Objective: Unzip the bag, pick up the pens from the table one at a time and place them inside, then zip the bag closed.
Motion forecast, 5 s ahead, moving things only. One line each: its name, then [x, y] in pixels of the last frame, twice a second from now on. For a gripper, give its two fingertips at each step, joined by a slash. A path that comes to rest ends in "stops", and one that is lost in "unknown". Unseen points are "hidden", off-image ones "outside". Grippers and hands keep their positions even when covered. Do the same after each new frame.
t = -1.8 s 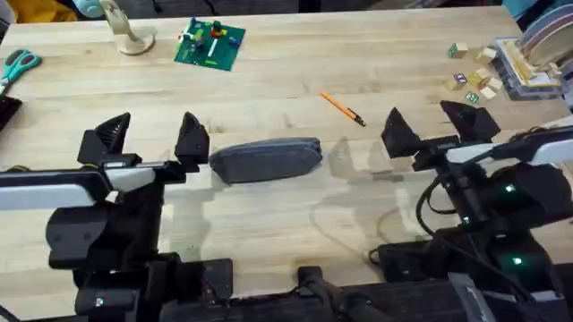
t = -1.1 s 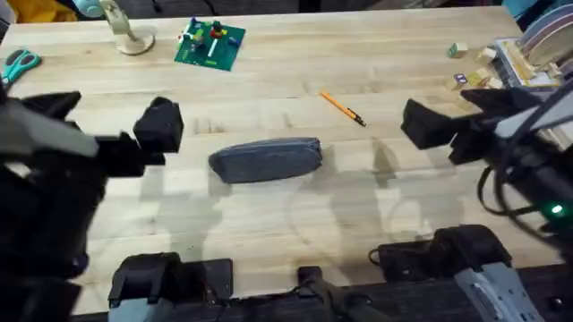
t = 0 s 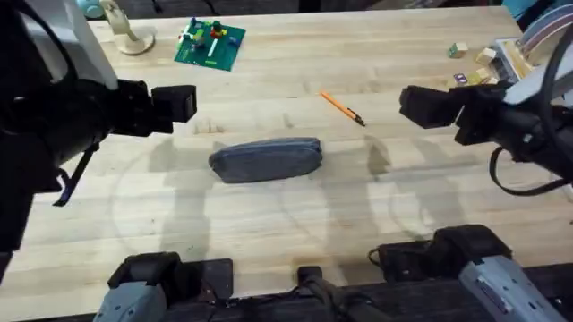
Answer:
robot's left gripper: [118, 81]/[179, 88] [154, 110]/[203, 137] [170, 122]/[208, 159] [195, 124]/[222, 165] [223, 134]/[235, 175] [231, 137]/[240, 175] [235, 154]/[235, 155] stops
robot's right gripper: [405, 90]/[450, 89] [401, 93]/[446, 88] [401, 94]/[446, 88] [400, 94]/[446, 88] [400, 94]/[446, 88] [400, 94]/[446, 87] [401, 94]/[446, 87] [399, 101]/[442, 98] [371, 117]/[402, 123] [334, 125]/[354, 137] [320, 134]/[336, 150]

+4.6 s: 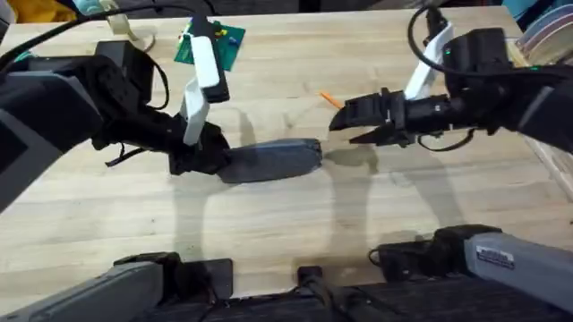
grey zippered pencil bag: [268, 161] [268, 161] [268, 161] [268, 161] [267, 161] [266, 161] [274, 163] [270, 163] [260, 164] [257, 167] [258, 171]
robot's left gripper: [235, 154]/[235, 155] [235, 154]/[235, 155] [235, 155]/[235, 155] [235, 155]/[235, 155] [235, 155]/[235, 155] [234, 155]/[234, 155] [240, 155]/[240, 155] [237, 155]/[237, 155] [229, 157]/[229, 157] [224, 157]/[224, 158] [224, 158]/[224, 158]
robot's right gripper: [331, 125]/[350, 138] [316, 137]/[333, 151] [302, 137]/[317, 148] [302, 135]/[310, 146] [304, 138]/[308, 144] [307, 141]/[307, 141] [319, 135]/[319, 135] [311, 137]/[312, 137] [276, 137]/[277, 137] [242, 139]/[242, 139] [242, 146]/[247, 144]

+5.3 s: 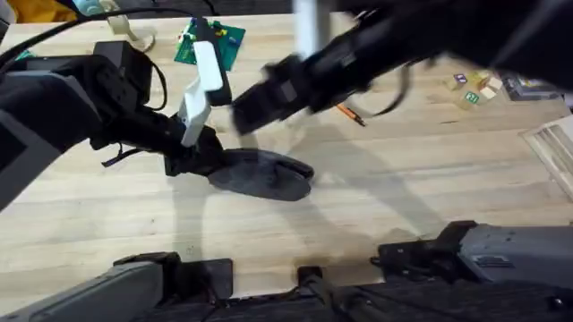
robot's left gripper: [230, 157]/[230, 157] [230, 157]/[230, 157] [230, 157]/[230, 157] [230, 157]/[230, 157] [230, 156]/[230, 157] [233, 148]/[233, 148] stops
robot's right gripper: [246, 121]/[284, 109] [338, 48]/[377, 44] [358, 62]/[400, 59] [334, 103]/[374, 88] [285, 156]/[328, 138] [263, 145]/[311, 141] [261, 139]/[311, 153] [258, 138]/[309, 156] [261, 148]/[306, 164] [259, 156]/[298, 172] [261, 161]/[283, 179]

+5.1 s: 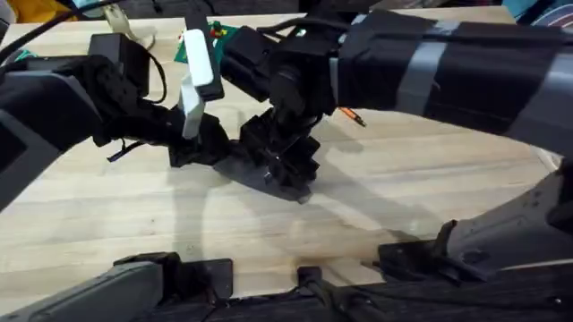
grey zippered pencil bag: [262, 171] [264, 169] [266, 166] [268, 163] [269, 154] [269, 149] [269, 152] stops
robot's left gripper: [234, 144]/[234, 144] [235, 144]/[235, 144] [236, 144]/[236, 144] [240, 144]/[240, 144] [243, 143]/[243, 143] [242, 143]/[242, 144] [241, 143]/[241, 143] [239, 145]/[239, 145] [240, 144]/[240, 144] [241, 133]/[244, 153] [240, 123]/[246, 164]
robot's right gripper: [262, 162]/[282, 179] [271, 161]/[282, 171] [278, 162]/[279, 163] [286, 148]/[286, 148] [292, 124]/[292, 124] [273, 124]/[274, 124] [242, 137]/[243, 137] [222, 141]/[222, 141] [219, 128]/[263, 130] [273, 111]/[315, 108] [286, 107]/[327, 95]

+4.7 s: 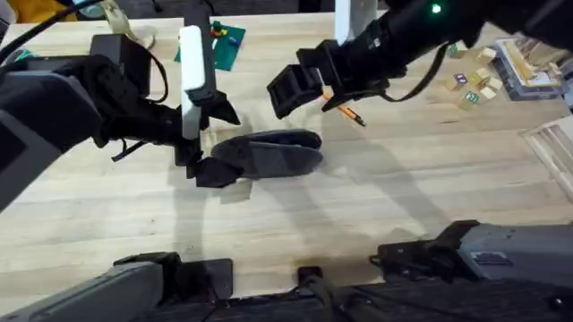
robot's left gripper: [242, 122]/[248, 164] [227, 122]/[236, 163] [180, 94]/[203, 147] [180, 100]/[204, 154] [182, 104]/[205, 158] stops
robot's right gripper: [281, 111]/[322, 104] [291, 106]/[330, 89] [298, 102]/[327, 72] [290, 82]/[290, 82] [259, 126]/[259, 126] [260, 138]/[260, 138] [258, 141]/[258, 141] [261, 149]/[261, 149] [262, 169]/[261, 133] [255, 155]/[259, 113] [244, 142]/[273, 109]

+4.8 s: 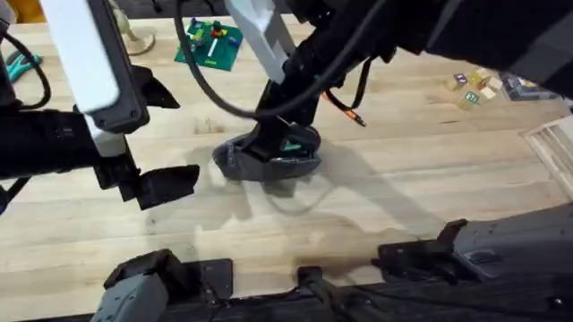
orange pen: [343, 108] [343, 108] [343, 108] [343, 108] [343, 108] [343, 108] [343, 108] [338, 111] [340, 100] [357, 76] [350, 96]
robot's right gripper: [249, 145]/[269, 105] [247, 136]/[279, 107] [297, 92]/[334, 78] [333, 68]/[371, 62] [331, 92]/[362, 77] [333, 106]/[360, 89] [325, 119]/[350, 100] [331, 113]/[336, 108] [337, 106]/[338, 106] [357, 68]/[357, 68] [346, 95]/[346, 95]

